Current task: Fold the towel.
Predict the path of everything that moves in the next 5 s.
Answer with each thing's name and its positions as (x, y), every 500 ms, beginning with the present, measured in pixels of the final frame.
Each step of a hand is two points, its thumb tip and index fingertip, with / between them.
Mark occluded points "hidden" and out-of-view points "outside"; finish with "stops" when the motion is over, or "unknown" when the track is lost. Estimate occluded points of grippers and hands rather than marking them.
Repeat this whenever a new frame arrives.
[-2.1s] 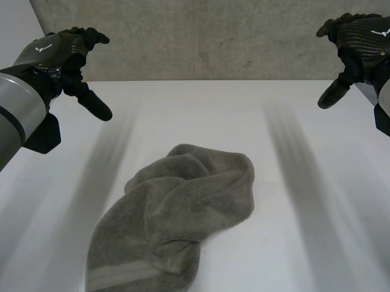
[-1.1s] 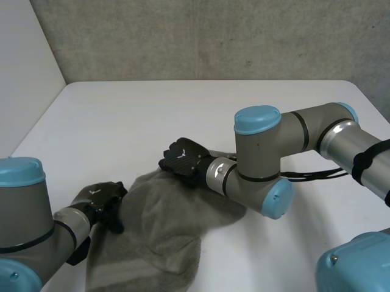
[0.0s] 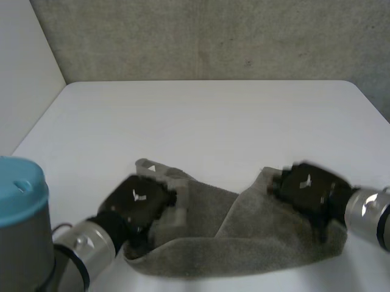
grey towel: (239, 223) (239, 223) (239, 223) (241, 223) (207, 70) (196, 145) (198, 162) (198, 168) (195, 164) (201, 158) (212, 150)
left robot hand: (144, 251)/(174, 197) (130, 248)/(157, 198) (130, 287)/(157, 239) (138, 268)/(158, 239) outside (136, 172)/(146, 153) (121, 192)/(132, 171) (111, 187)/(122, 166) (108, 173)/(117, 154) (104, 147)/(113, 128) (99, 113)/(108, 94)
right robot hand: (322, 240)/(271, 190) (276, 195)/(247, 159) (253, 204)/(238, 190) (255, 206)/(240, 196) outside (256, 182)/(234, 163) (267, 214)/(249, 185) (271, 233)/(255, 202) (267, 220)/(252, 195) (284, 173)/(269, 152) (313, 104)/(298, 86)

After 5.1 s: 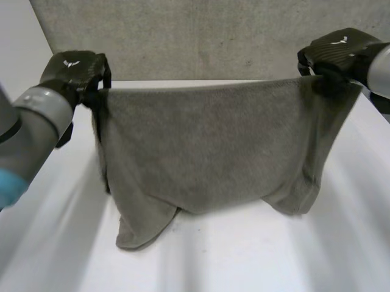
grey towel: (214, 148) (186, 90) (197, 137) (206, 155) (211, 158) (216, 162) (217, 163) (217, 163) (217, 164) (216, 163) (212, 158)
left robot hand: (97, 106)/(107, 87) (84, 87)/(93, 70) (97, 177)/(109, 155) (106, 201)/(121, 174) (112, 203)/(129, 173) (118, 205)/(137, 172) (119, 204)/(139, 171) (119, 204)/(140, 170) (119, 203)/(140, 170) (118, 196)/(135, 174) (91, 187)/(107, 171)
right robot hand: (319, 90)/(303, 73) (303, 73)/(289, 59) (305, 164)/(290, 147) (315, 184)/(300, 167) (325, 180)/(312, 165) (335, 177)/(324, 162) (336, 178)/(325, 163) (336, 180)/(324, 165) (335, 182)/(324, 167) (335, 183)/(323, 168) (349, 174)/(335, 157)

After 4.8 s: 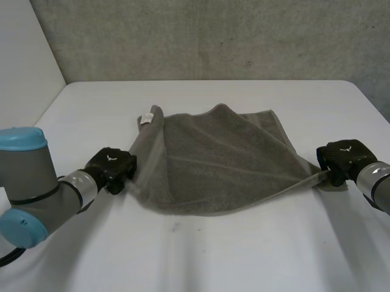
grey towel: (215, 163) (207, 150) (218, 176) (210, 161) (208, 163) (208, 163) (217, 164) (203, 165) (200, 169) (206, 171) (207, 177)
left robot hand: (116, 190)/(132, 176) (54, 181)/(69, 162) (91, 187)/(106, 170) (107, 145)/(115, 133) (102, 156)/(117, 113) (96, 200)/(116, 153) (96, 197)/(115, 149) (98, 188)/(116, 137) (110, 182)/(127, 131) (138, 184)/(156, 132) (134, 175)/(151, 121)
right robot hand: (335, 183)/(323, 169) (370, 159)/(352, 139) (341, 165)/(321, 150) (302, 131)/(289, 116) (323, 127)/(305, 89) (325, 193)/(310, 160) (294, 173)/(281, 155) (181, 174)/(164, 157) (166, 201)/(146, 181) (251, 195)/(229, 156) (222, 179)/(206, 158)

